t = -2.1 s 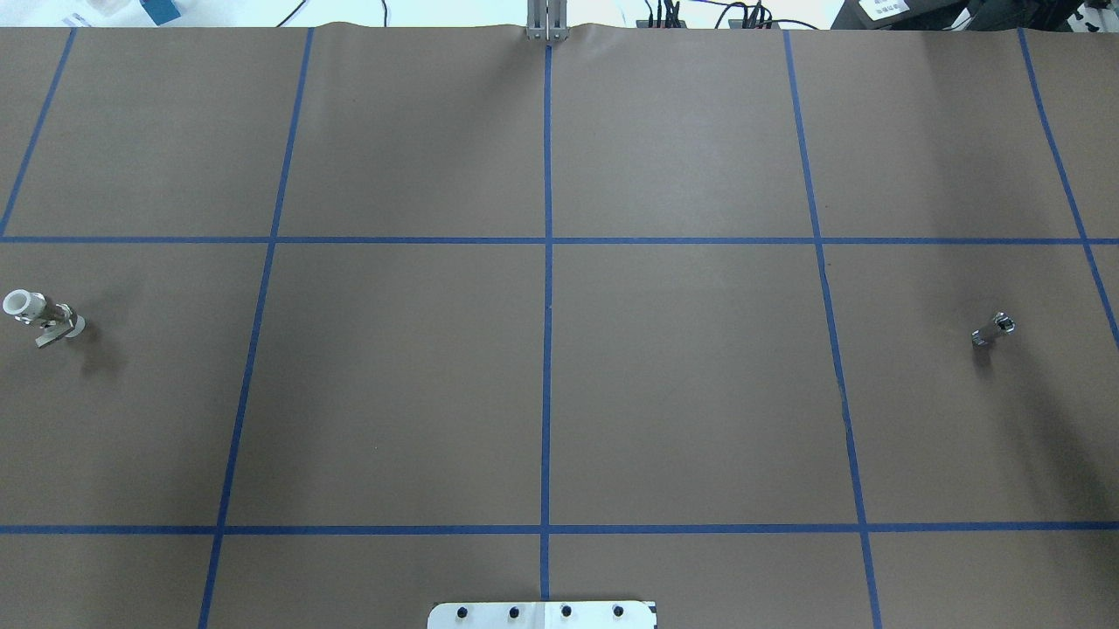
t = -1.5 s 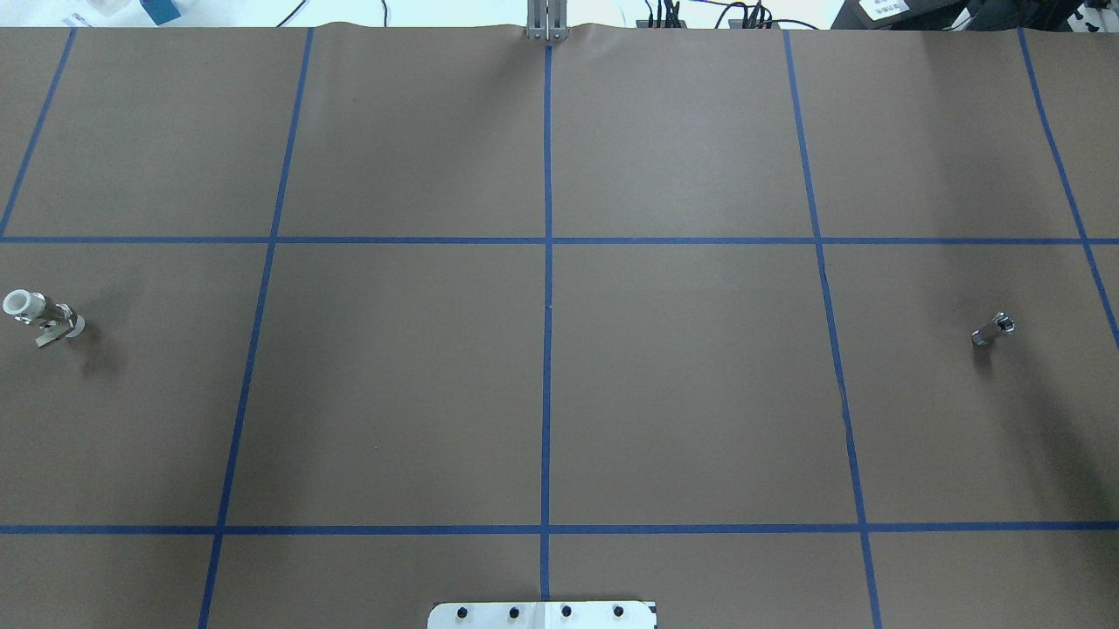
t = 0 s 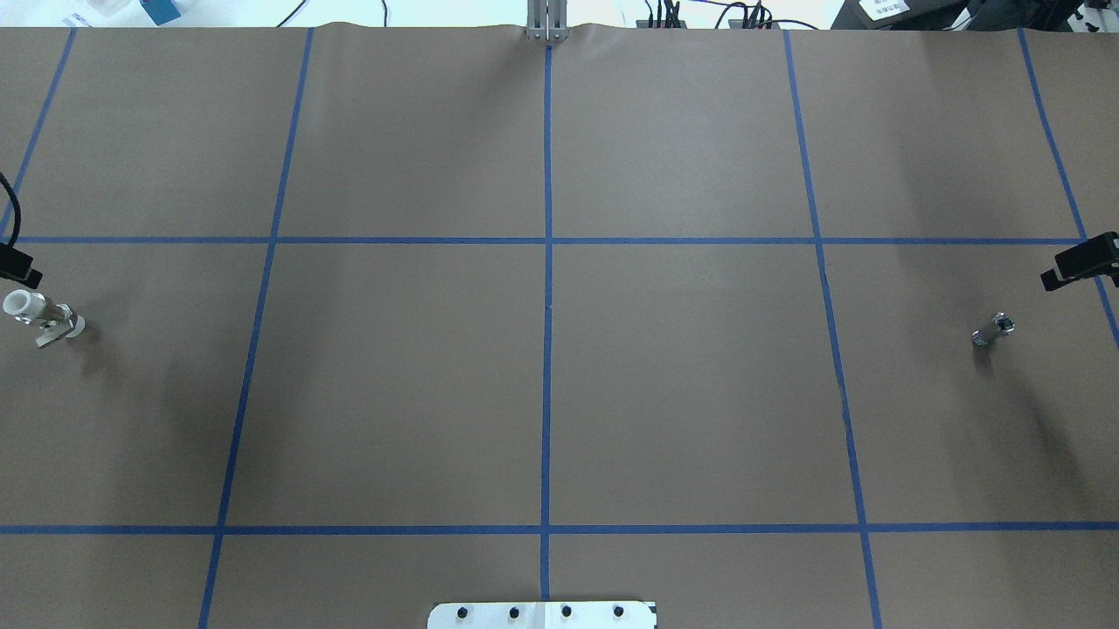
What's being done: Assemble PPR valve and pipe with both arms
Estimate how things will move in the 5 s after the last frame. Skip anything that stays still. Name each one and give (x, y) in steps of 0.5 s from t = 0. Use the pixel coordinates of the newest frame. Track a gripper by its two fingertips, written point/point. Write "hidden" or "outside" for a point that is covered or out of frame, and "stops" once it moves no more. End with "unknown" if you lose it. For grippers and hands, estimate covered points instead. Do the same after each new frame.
white and metal PPR valve: (47, 316) (47, 316) (47, 316) (57, 310) (95, 284) (183, 259) (379, 238) (519, 224) (561, 232) (558, 237) (553, 240)
robot's left gripper: outside/(33, 282) outside/(47, 301) outside/(47, 306) (8, 301)/(38, 307) (33, 296)/(60, 299) (143, 235)/(174, 232) (351, 237)/(380, 231) (507, 210)/(533, 203) (542, 226)/(568, 221) (539, 231)/(564, 226) (533, 234)/(558, 229)
robot's right gripper: (1048, 284)/(1112, 280) (1040, 280)/(1104, 277) (1036, 284)/(1100, 280) (1032, 285)/(1096, 282) (1025, 278)/(1089, 275) (1022, 274)/(1086, 271) (1022, 269)/(1087, 265) (1021, 266)/(1085, 262) stops

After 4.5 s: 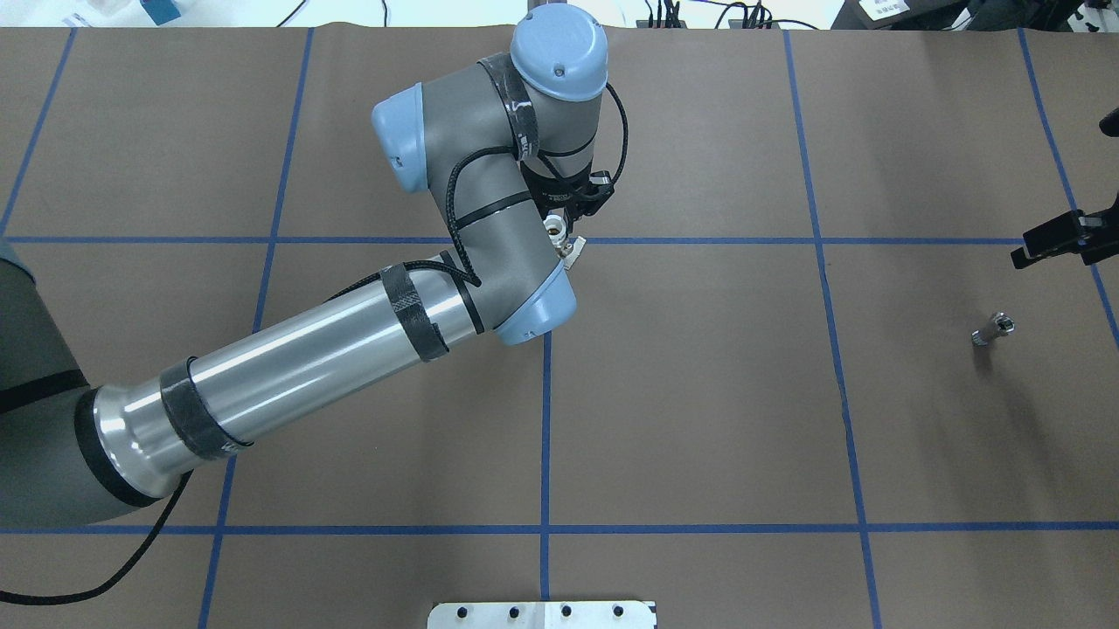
robot's left gripper: (538, 231)/(564, 226) (533, 234)/(558, 230) (536, 240)/(561, 235) (537, 243)/(562, 239) (534, 248)/(559, 243) (528, 245)/(571, 238) (497, 253)/(554, 243) (438, 274)/(499, 263) (428, 279)/(489, 267) stops
robot's right gripper: (1017, 261)/(1082, 257) (1017, 260)/(1082, 257) (1017, 261)/(1082, 258) (1017, 260)/(1082, 258) (1016, 259)/(1082, 259) (1015, 259)/(1080, 259) (1023, 270)/(1089, 270) (1001, 306)/(1066, 301) (976, 318)/(1035, 318) (972, 324)/(1023, 324) (991, 332)/(1010, 332)

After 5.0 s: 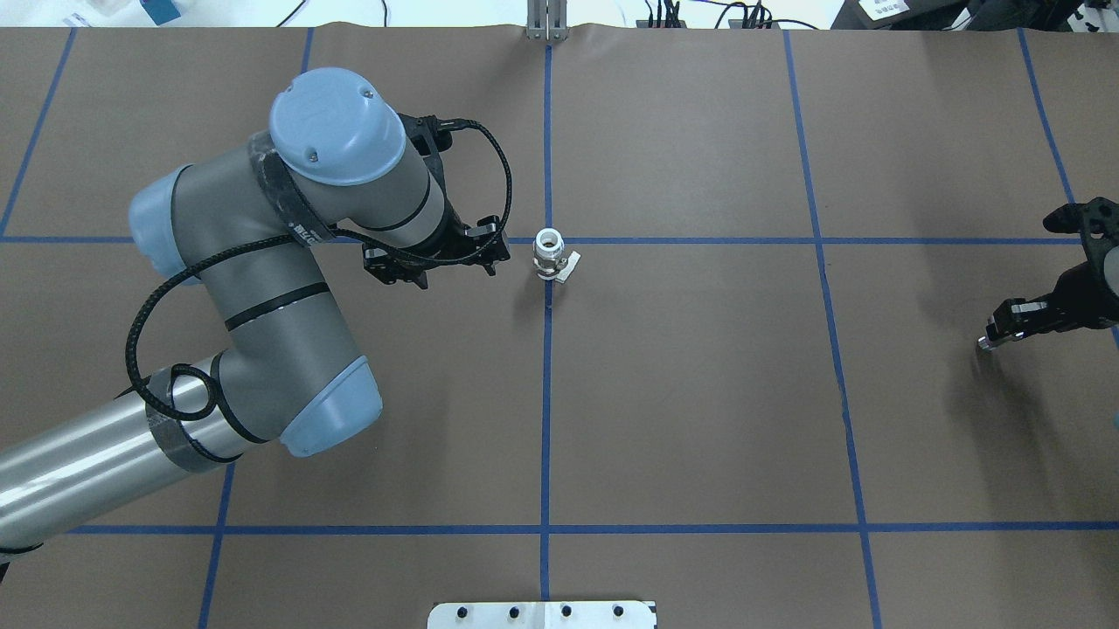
short chrome pipe fitting: (997, 334) (976, 302) (863, 219) (716, 186) (604, 190) (557, 208) (552, 216) (549, 220) stops
robot's left gripper: (427, 279)/(489, 268) (416, 275)/(478, 264) (329, 294)/(393, 288) (237, 297)/(301, 298) (178, 289)/(243, 294) stops
robot's right gripper: (990, 332)/(1009, 332) (971, 305)/(990, 305) (861, 211)/(883, 213) (702, 180)/(725, 186) (574, 186)/(596, 194) (545, 210)/(567, 217) (541, 214)/(562, 221) stops

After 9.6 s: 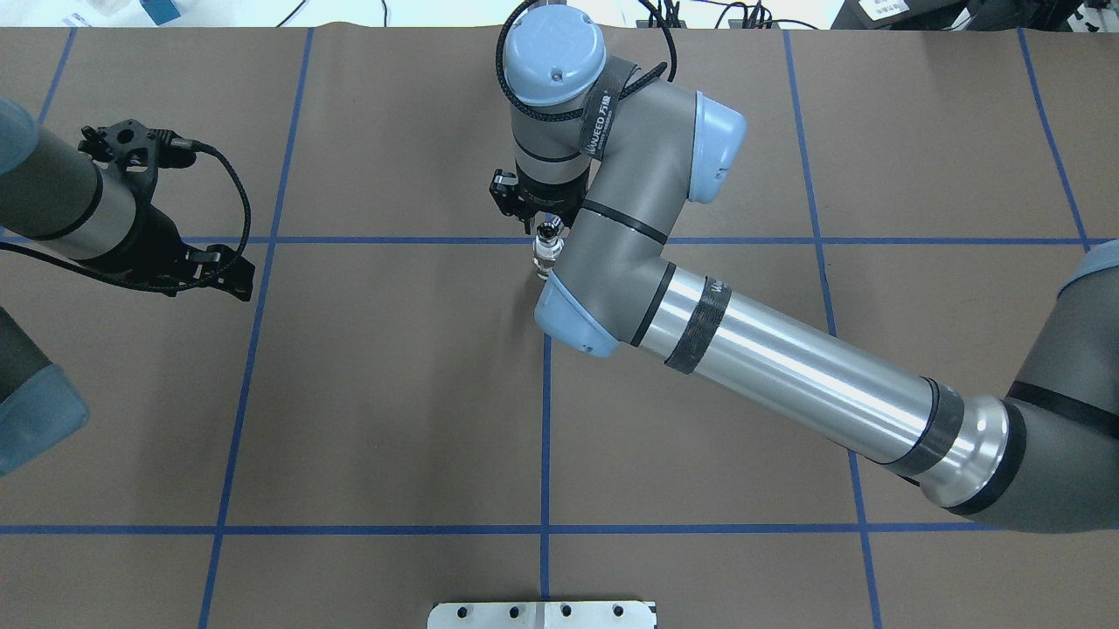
robot's left gripper: (180, 288)/(247, 293) (180, 288)/(247, 293) (173, 289)/(241, 294) (80, 279)/(148, 293) outside outside outside outside outside outside outside
robot's right gripper: (535, 229)/(572, 238) (524, 221)/(571, 233) (585, 206)/(655, 224) (732, 211)/(804, 220) (922, 217)/(995, 214) (1091, 266)/outside outside outside outside stops

